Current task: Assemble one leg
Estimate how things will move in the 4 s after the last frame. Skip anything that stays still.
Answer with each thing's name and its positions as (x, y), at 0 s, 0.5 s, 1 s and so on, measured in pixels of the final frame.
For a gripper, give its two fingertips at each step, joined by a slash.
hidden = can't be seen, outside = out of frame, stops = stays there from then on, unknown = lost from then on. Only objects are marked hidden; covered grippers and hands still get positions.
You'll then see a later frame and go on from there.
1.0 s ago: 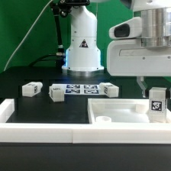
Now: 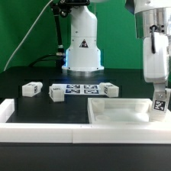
gripper: (163, 96)/(162, 99) (165, 95)/(162, 100) (158, 94)/(169, 102) (145, 95)/outside (142, 96)/outside (150, 96)/(165, 98) (152, 96)/(163, 99) (156, 96)/(160, 99) (156, 95)/(155, 98)

